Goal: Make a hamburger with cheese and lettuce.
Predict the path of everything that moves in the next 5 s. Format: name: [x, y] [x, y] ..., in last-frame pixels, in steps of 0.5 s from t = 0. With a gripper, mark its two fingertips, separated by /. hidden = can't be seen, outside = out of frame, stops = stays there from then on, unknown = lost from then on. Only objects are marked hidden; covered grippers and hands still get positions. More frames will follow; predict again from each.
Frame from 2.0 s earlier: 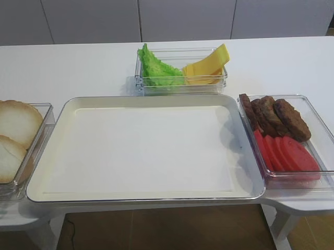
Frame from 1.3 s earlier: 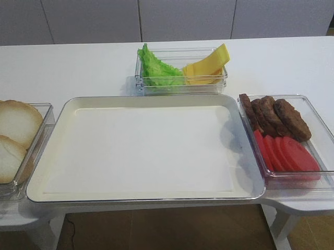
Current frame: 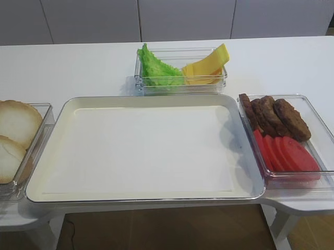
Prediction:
bottom bun half: [15, 125] [15, 125] [14, 125] [11, 123] [7, 120] [11, 121] [14, 122] stops
clear plastic bun container: [19, 151] [19, 151] [19, 151] [17, 148] [14, 142] [17, 145] stops
pale bun half: [5, 159] [5, 159] [4, 159] [5, 156] [5, 150] [7, 153] stops

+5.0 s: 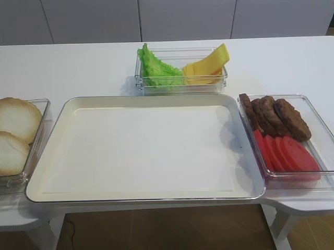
bottom bun half: [14, 122] [15, 121] [17, 118] [7, 71] [63, 53] [117, 75] [135, 108] [147, 132] [151, 142] [152, 149] [152, 151]
robot's left gripper: outside outside outside outside [34, 40]/[41, 38] [141, 79]/[149, 77] [153, 118]/[160, 116] [131, 125]/[138, 123] [135, 135]/[142, 133] [130, 134]/[151, 129] [91, 105]/[112, 105]

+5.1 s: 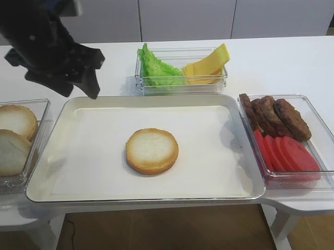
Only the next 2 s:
robot's left gripper: [73, 94]/[94, 96] outside/[25, 75] outside outside outside

